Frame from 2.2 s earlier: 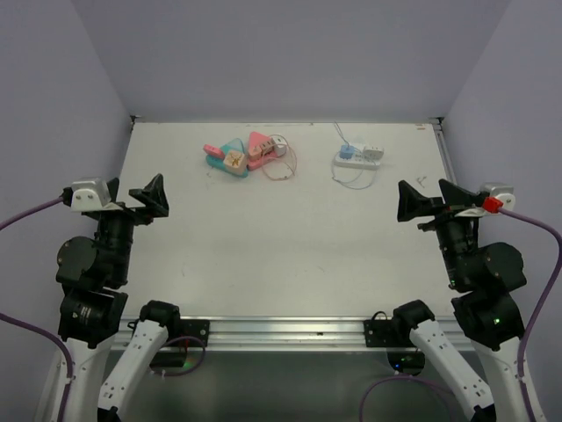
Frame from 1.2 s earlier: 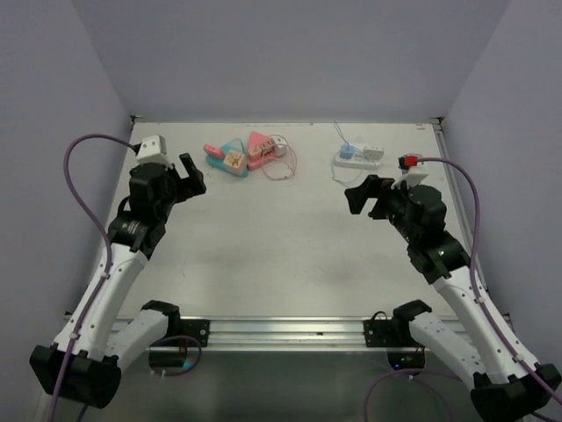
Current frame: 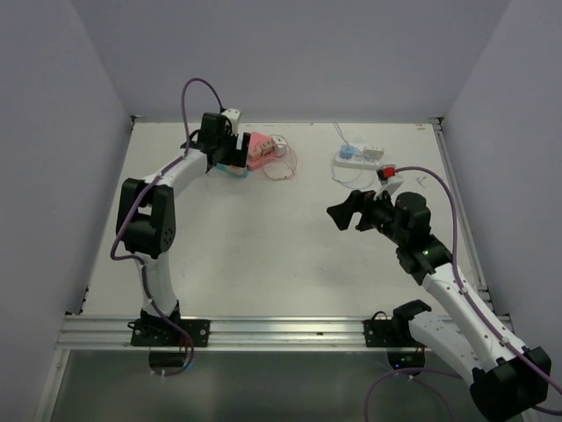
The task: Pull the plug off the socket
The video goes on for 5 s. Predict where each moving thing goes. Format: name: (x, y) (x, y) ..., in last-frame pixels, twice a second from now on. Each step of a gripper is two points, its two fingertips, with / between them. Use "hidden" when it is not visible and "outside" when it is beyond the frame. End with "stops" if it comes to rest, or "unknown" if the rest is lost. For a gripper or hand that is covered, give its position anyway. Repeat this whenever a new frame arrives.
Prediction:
teal triangular socket: (229, 159) (229, 159) (234, 178) (247, 196) (266, 206) (279, 216) (282, 221) (282, 222) (283, 221) (285, 217) (301, 216)
beige cube plug: (234, 160) hidden hidden (252, 207) (263, 215) (275, 226) (278, 230) (278, 232) (279, 232) (280, 230) (274, 220)
pink square plug: hidden hidden hidden hidden (248, 206) (256, 211) (261, 216) (261, 218) (261, 219) (263, 215) (279, 213)
robot's left gripper: (221, 154)/(246, 160) (229, 160)/(250, 167) (233, 167)/(249, 173) (240, 198)/(257, 203) (254, 209)/(268, 217) (270, 224)/(282, 235) (272, 226)/(284, 237) (272, 225)/(285, 236) (270, 228)/(284, 239) (271, 226)/(284, 237) (265, 220)/(280, 230)
robot's right gripper: (328, 208)/(353, 203) (328, 209)/(352, 204) (327, 210)/(351, 205) (323, 214)/(345, 212) (313, 219)/(334, 225) (292, 212)/(310, 217) (280, 218)/(292, 223) (283, 219)/(289, 222) (284, 220)/(290, 223) (288, 215)/(295, 217) (287, 208)/(294, 209)

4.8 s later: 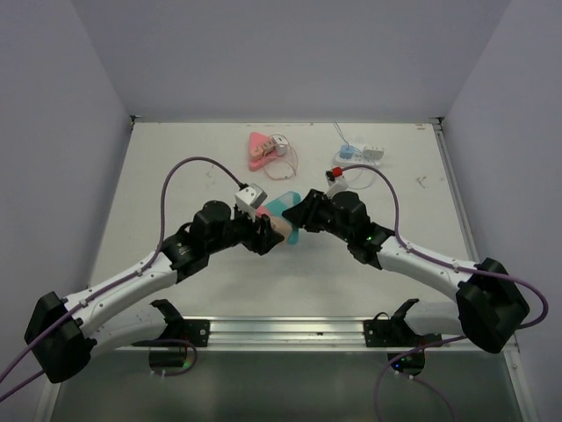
teal triangular socket: (284, 215) (319, 217) (326, 217) (317, 224) (314, 224) (313, 225) (313, 226) (311, 226) (309, 226) (307, 227) (329, 224)
beige cube plug: (279, 228) (269, 212) (258, 209) hidden hidden hidden (220, 223) hidden hidden hidden hidden
pink square plug: (263, 213) (297, 213) (304, 207) (294, 216) (291, 218) (289, 219) (288, 221) (286, 220) (284, 220) (284, 217) (275, 217)
robot's left gripper: (268, 224)/(282, 235) (256, 208)/(273, 218) (243, 207)/(262, 213) (216, 219)/(235, 218) (211, 208)/(229, 204) (206, 221)/(230, 213) (206, 214)/(232, 203) (240, 222)/(262, 213) (271, 225)/(284, 217) (283, 221)/(286, 219) (274, 221)/(276, 218)
robot's right gripper: (288, 212)/(295, 213) (316, 214)/(325, 215) (323, 217)/(332, 217) (316, 224)/(324, 223) (313, 225)/(321, 223) (312, 226)/(320, 224) (312, 226)/(320, 225) (309, 226)/(316, 224) (308, 228)/(315, 226) (307, 227)/(314, 226) (326, 224)/(335, 225)

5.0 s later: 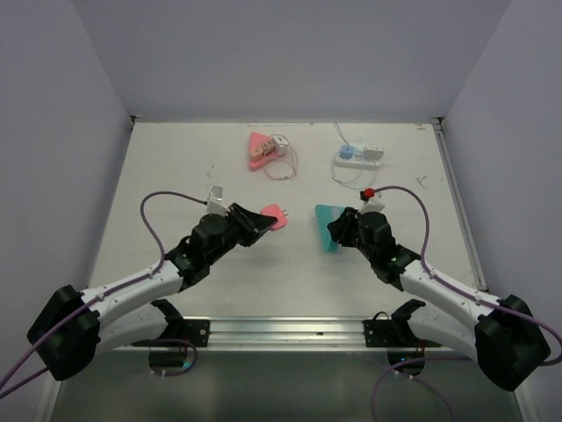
teal triangular socket: (330, 224) (331, 220) (328, 223) (328, 224) (360, 217) (388, 207) (396, 202) stops
pink square plug: (274, 217) (264, 223) stops
robot's left gripper: (273, 221)/(275, 218) (264, 227)/(267, 224) (260, 226)/(264, 224) (247, 228)/(265, 218) (239, 205)/(264, 198) (203, 192)/(232, 188) (183, 196)/(215, 193) (177, 197)/(209, 193) stops
robot's right gripper: (329, 225)/(337, 225) (331, 221)/(339, 222) (328, 224)/(336, 224) (328, 225)/(336, 225) (361, 214)/(370, 216) (393, 203)/(400, 208) (398, 196)/(403, 202) (397, 198)/(407, 211) (408, 192)/(424, 212) (380, 177)/(402, 193) (359, 147)/(382, 160)

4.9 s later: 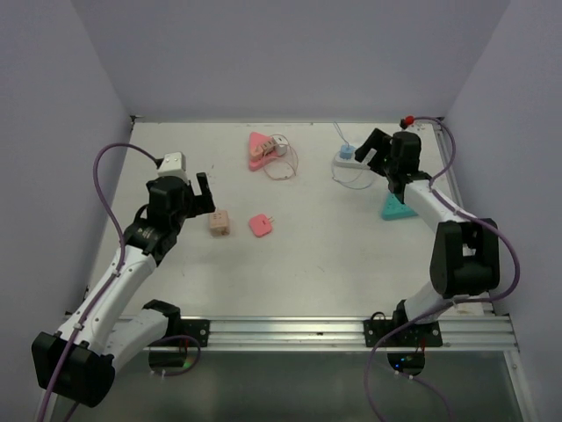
white triangular socket: (358, 156) (358, 156) (353, 158) (331, 167) (323, 181) (327, 184) (328, 191) stops
white adapter plug: (373, 152) (373, 152) (367, 156) (346, 169) (338, 179) (337, 189) (331, 200) (330, 200) (329, 200) (328, 200) (323, 201)
blue charger with cable: (347, 152) (347, 152) (342, 153) (319, 156) (311, 177) (314, 175) (320, 175) (321, 175) (321, 175) (320, 175) (315, 175)
robot's right gripper: (358, 152)/(381, 164) (362, 125)/(384, 138) (359, 135)/(379, 146) (331, 159)/(350, 169) (326, 157)/(345, 167) (321, 175)/(339, 183) (321, 183)/(339, 192) (337, 193)/(350, 206) (334, 185)/(343, 197) (332, 184)/(339, 194) (331, 189)/(334, 194)

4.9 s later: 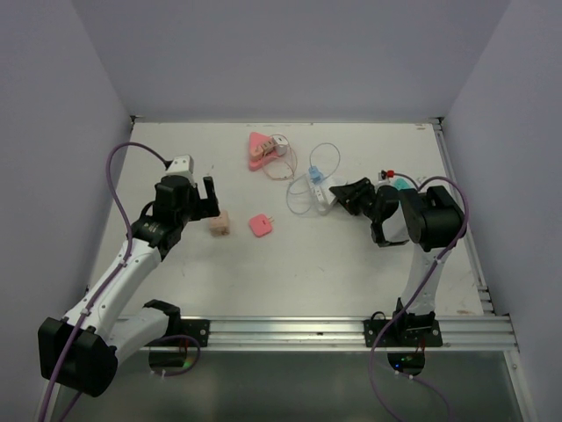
pink square plug: (261, 226) (261, 226) (261, 226) (261, 226) hidden hidden hidden hidden (261, 226) (258, 223) (246, 209)
white triangular socket: (325, 192) (327, 189) (327, 190) (328, 203) (328, 212) (328, 216) (328, 215) (348, 215) (343, 217) (339, 218) (336, 219)
white adapter plug: (323, 201) (322, 199) (319, 199) (319, 213) (320, 223) (321, 226) (318, 225) (290, 222) (262, 236) (272, 241) (255, 227)
blue charger with cable: (315, 175) (316, 171) (313, 172) (312, 187) (312, 196) (315, 199) (313, 198) (341, 199) (333, 200) (330, 200) (326, 203)
robot's left gripper: (185, 204)/(216, 200) (198, 204)/(227, 202) (237, 206)/(260, 200) (286, 213)/(305, 207) (307, 224)/(320, 219) (313, 221)/(315, 221) (309, 222)/(311, 221) (282, 216)/(283, 216) (256, 232)/(257, 232) (265, 236)/(266, 235) (246, 223)/(248, 221)
robot's right gripper: (331, 189)/(334, 194) (333, 185)/(336, 189) (333, 183)/(339, 185) (332, 200)/(339, 202) (332, 207)/(339, 208) (332, 212)/(340, 214) (333, 211)/(341, 212) (355, 212)/(364, 214) (348, 213)/(357, 214) (345, 213)/(354, 214) (342, 215)/(351, 216)

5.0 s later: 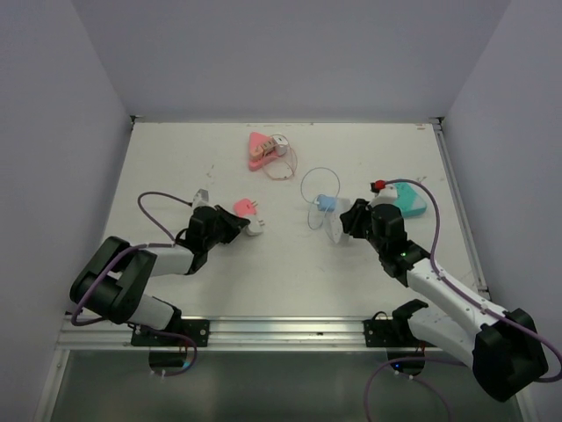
white triangular socket: (336, 219) (331, 221) (323, 220) (320, 220) (319, 221) (346, 215) (357, 212) (365, 198) (363, 187) stops
blue charger with cable: (326, 203) (316, 206) (307, 206) (304, 207) (304, 207) (299, 207) (286, 208) (246, 224) (224, 226) (214, 227) (212, 226)
robot's left gripper: (246, 222)/(247, 221) (236, 226)/(253, 213) (268, 216)/(285, 204) (288, 210)/(303, 200) (300, 210)/(305, 207) (295, 211)/(299, 206) (283, 214)/(287, 210) (242, 228)/(248, 225) (220, 230)/(227, 226) (210, 231)/(217, 227) (204, 228)/(214, 220)
robot's right gripper: (342, 215)/(351, 216) (334, 216)/(342, 216) (327, 216)/(335, 215) (325, 216)/(332, 215) (324, 216)/(332, 215) (349, 209)/(358, 211) (358, 208)/(367, 210) (367, 194)/(374, 199) (369, 179)/(373, 185) (366, 177)/(376, 194) (372, 177)/(389, 194)

